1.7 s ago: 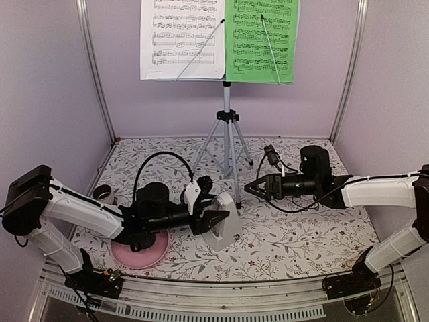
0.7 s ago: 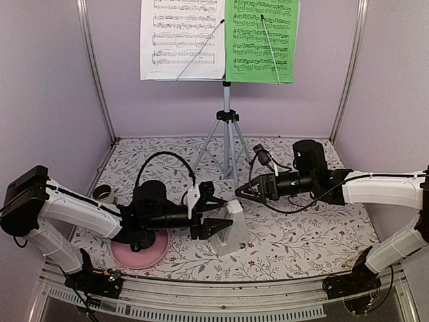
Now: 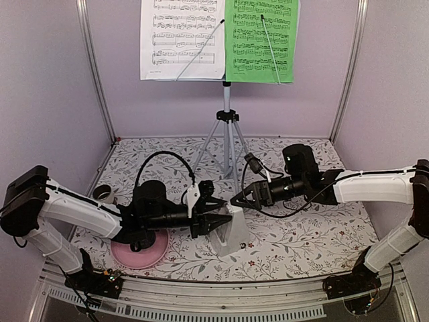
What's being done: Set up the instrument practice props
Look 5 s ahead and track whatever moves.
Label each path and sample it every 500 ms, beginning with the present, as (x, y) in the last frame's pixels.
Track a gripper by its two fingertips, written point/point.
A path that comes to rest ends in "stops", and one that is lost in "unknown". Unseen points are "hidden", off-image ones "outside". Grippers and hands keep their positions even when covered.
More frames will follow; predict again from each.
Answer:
clear plastic metronome cover: (222, 226) (222, 228) (221, 229) (223, 229) (222, 229) (220, 230) (220, 230) (220, 230) (218, 230) (213, 220) (198, 199)
robot's left gripper: (227, 205)/(231, 218) (223, 206)/(227, 218) (219, 209)/(224, 224) (225, 206)/(238, 224) (226, 205)/(236, 216) (222, 208)/(234, 222) (215, 212)/(227, 227) (220, 206)/(231, 220) (219, 209)/(227, 219) (210, 209)/(217, 220) (188, 168)/(197, 175)

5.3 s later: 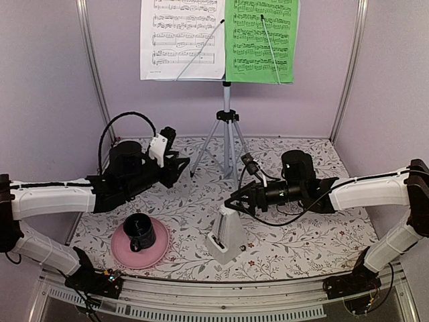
white metronome: (227, 235) (227, 235) (227, 235) (228, 234) (226, 235) (226, 231) (227, 221) (228, 214) stops
clear plastic metronome cover: (183, 181) (180, 193) (189, 195) stops
robot's left gripper: (179, 155)/(188, 160) (186, 171)/(193, 176) (191, 170)/(203, 179) (180, 175)/(193, 187) (189, 203)/(198, 219) (202, 229)/(208, 244) (209, 228)/(214, 239) (215, 219)/(223, 230) (213, 216)/(222, 229) stops
robot's right gripper: (227, 205)/(234, 198) (227, 204)/(234, 197) (227, 204)/(235, 197) (233, 200)/(244, 193) (247, 210)/(257, 201) (250, 240)/(258, 237) (242, 225)/(251, 223) (243, 202)/(256, 198) (228, 203)/(246, 197) (227, 202)/(245, 198) (234, 207)/(247, 203)

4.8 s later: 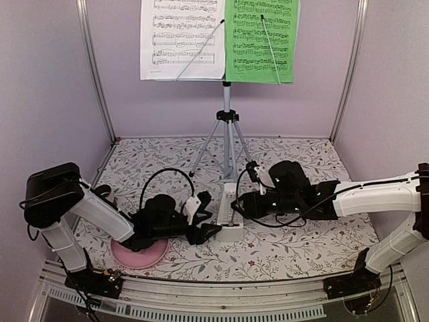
robot's left gripper: (212, 216)/(221, 228) (212, 215)/(221, 228) (208, 212)/(221, 230) (205, 209)/(220, 227) (205, 209)/(220, 227) (205, 209)/(219, 227) (204, 208)/(219, 226) (204, 209)/(219, 227) (183, 187)/(200, 203) (143, 141)/(166, 147) (139, 155)/(158, 152)
robot's right gripper: (233, 204)/(246, 201) (227, 211)/(245, 205) (219, 211)/(241, 204) (233, 204)/(254, 199) (265, 205)/(286, 203) (236, 211)/(258, 202) (225, 198)/(248, 190) (249, 199)/(272, 194) (279, 179)/(301, 176) (291, 152)/(310, 153) (296, 150)/(311, 155)

